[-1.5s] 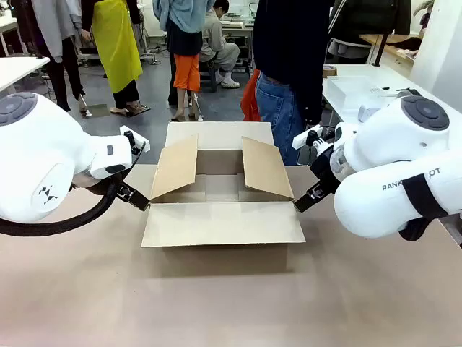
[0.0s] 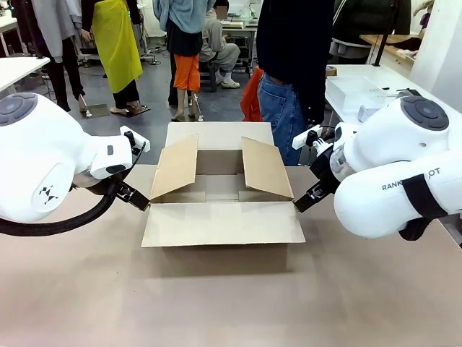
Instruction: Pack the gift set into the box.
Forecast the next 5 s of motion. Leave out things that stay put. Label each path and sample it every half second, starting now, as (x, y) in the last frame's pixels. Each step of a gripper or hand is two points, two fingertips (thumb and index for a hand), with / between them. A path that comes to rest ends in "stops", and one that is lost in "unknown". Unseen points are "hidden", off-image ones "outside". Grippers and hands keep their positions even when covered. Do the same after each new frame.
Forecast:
hand on the left: outside outside (326, 131)/(318, 137) (345, 121)/(342, 125) (391, 100)/(399, 100) (385, 116)/(396, 112) outside outside outside outside outside
robot's left gripper: (144, 209)/(119, 193) (133, 211)/(109, 195) (54, 159)/(38, 165) outside outside (17, 136)/(9, 162) (113, 148)/(88, 168) (129, 148)/(101, 165) (185, 139)/(147, 146) (202, 154)/(166, 157) (204, 160)/(169, 163)
robot's right gripper: (322, 190)/(298, 208) (339, 197)/(314, 214) (404, 175)/(375, 168) outside outside (411, 166)/(389, 147) (345, 166)/(315, 165) (325, 164)/(294, 168) (294, 159)/(262, 166) (284, 162)/(252, 171) (282, 157)/(251, 164)

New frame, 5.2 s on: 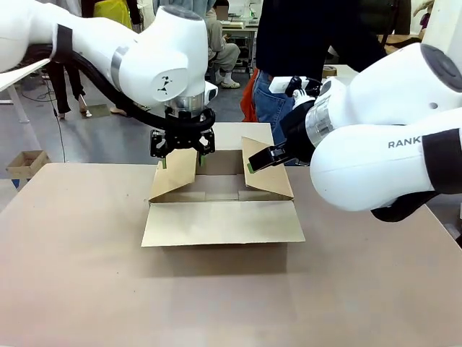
robot's left gripper: (202, 164)/(167, 166) (199, 167)/(166, 166) (187, 160)/(152, 157) (150, 154)/(113, 158) (131, 159)/(98, 171) (137, 157)/(102, 168) stops
robot's right gripper: (281, 160)/(250, 167) (281, 160)/(250, 168) (281, 160)/(250, 168) (281, 160)/(250, 168) (281, 160)/(250, 168) (282, 160)/(250, 168) (274, 137)/(240, 146) (280, 140)/(245, 151) (265, 154)/(234, 163) (271, 155)/(241, 164) (298, 132)/(266, 141)

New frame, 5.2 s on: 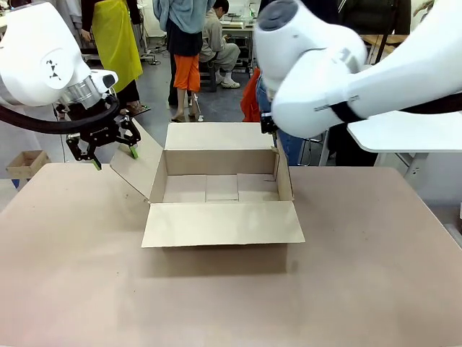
clear plastic tray: hidden hidden hidden hidden (338, 101) (320, 111) (318, 111) (284, 101) (253, 122) (228, 165) (219, 181)
gray zippered pencil case: hidden hidden hidden hidden hidden (322, 104) (320, 105) (287, 94) (257, 116) (234, 160) (225, 177)
small white box: hidden hidden hidden hidden hidden (301, 114) (295, 113) (250, 96) (214, 116) (188, 163) (178, 181)
black and white marker pen: hidden hidden hidden hidden hidden hidden hidden (260, 103) (247, 130) (226, 177) (217, 195)
hand on the left: outside outside outside outside (321, 91)/(325, 103) (299, 102)/(306, 114) (291, 100)/(296, 113) (246, 82)/(244, 96) (213, 100)/(201, 116) (195, 144)/(174, 162) (200, 147)/(181, 161)
hand on the right: outside outside outside outside (340, 78)/(350, 81) outside (337, 86)/(346, 90) (317, 85)/(325, 91) (294, 109)/(302, 116) (271, 152)/(282, 159) (256, 153)/(267, 159)
robot's right gripper: (309, 130)/(276, 136) (335, 146)/(303, 142) (335, 153)/(304, 147) stops

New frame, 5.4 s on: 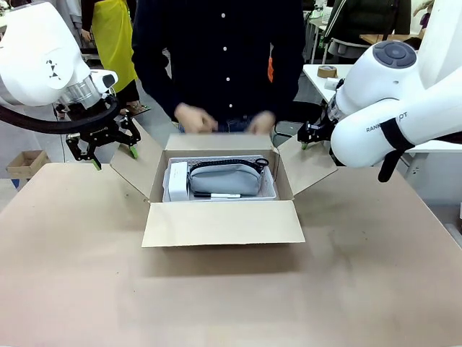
brown cardboard box: (222, 189) (222, 189) (222, 189) (222, 189) (222, 189) (222, 189) (222, 189) (222, 189) (222, 189) (221, 201) (220, 212)
hand on the left: (215, 127)/(206, 134) outside outside outside outside (184, 152)/(185, 164) (163, 169)/(169, 184) (137, 190)/(149, 210) (166, 191)/(160, 212) (179, 175)/(160, 185) (184, 160)/(156, 160)
hand on the right: (249, 132)/(258, 137) outside (276, 156)/(284, 163) (272, 155)/(279, 161) (268, 154)/(273, 160) (263, 152)/(267, 158) (262, 152)/(274, 159) (262, 153)/(285, 162) (246, 153)/(258, 153) (250, 170)/(261, 175) (258, 185)/(270, 196)
robot's left gripper: (135, 157)/(101, 168) (107, 118)/(81, 144) (11, 91)/(29, 135) (12, 94)/(33, 136) (8, 90)/(30, 134) stops
robot's right gripper: (335, 151)/(304, 146) (312, 122)/(284, 104) (432, 142)/(426, 106) (425, 152)/(419, 117) (429, 149)/(424, 114) stops

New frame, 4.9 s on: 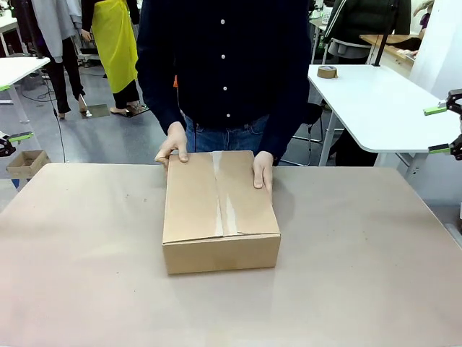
hand on the left: (184, 160)/(156, 160) (186, 160)/(159, 161) (188, 160)/(161, 163) (190, 159)/(164, 164) stops
hand on the right: (258, 187)/(271, 198) (257, 177)/(269, 189) (255, 167)/(266, 179) (253, 158)/(264, 170) stops
robot's left gripper: (8, 91)/(30, 134) (8, 91)/(30, 134) (87, 112)/(104, 159) (111, 143)/(127, 185) (161, 154)/(174, 160) (156, 160)/(165, 148) (179, 152)/(176, 131) (194, 195)/(196, 167) (194, 193)/(197, 168) (194, 195)/(196, 170) (193, 197)/(195, 173)
robot's right gripper: (429, 150)/(424, 115) (429, 150)/(423, 115) (338, 155)/(326, 128) (313, 171)/(303, 152) (253, 155)/(247, 163) (247, 128)/(250, 148) (228, 148)/(235, 171) (235, 165)/(237, 187) (240, 173)/(241, 194) stops

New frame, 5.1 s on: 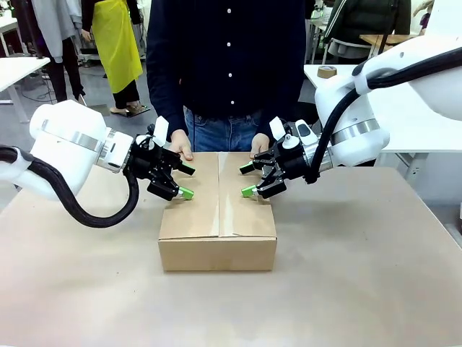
brown packing tape roll: (327, 72) (327, 72) (327, 72) (327, 72) (307, 72) (275, 72) (242, 72) (233, 83) (232, 105) (228, 118) (226, 124)
hand on the left: (190, 159)/(167, 164) (207, 152)/(193, 155) outside (265, 147)/(258, 153) (258, 130)/(253, 135) (245, 100)/(245, 106) (233, 70)/(237, 76) (214, 28)/(211, 39) (220, 150)/(214, 161) (223, 223)/(215, 232) (223, 253)/(215, 260)
hand on the right: (253, 158)/(263, 168) (253, 152)/(262, 158) (276, 138)/(283, 141) (306, 94)/(314, 93) (300, 68)/(309, 71) (272, 68)/(280, 79) (244, 67)/(252, 87) (240, 65)/(242, 83) (232, 91)/(239, 107) (225, 107)/(235, 122) (222, 115)/(232, 129)

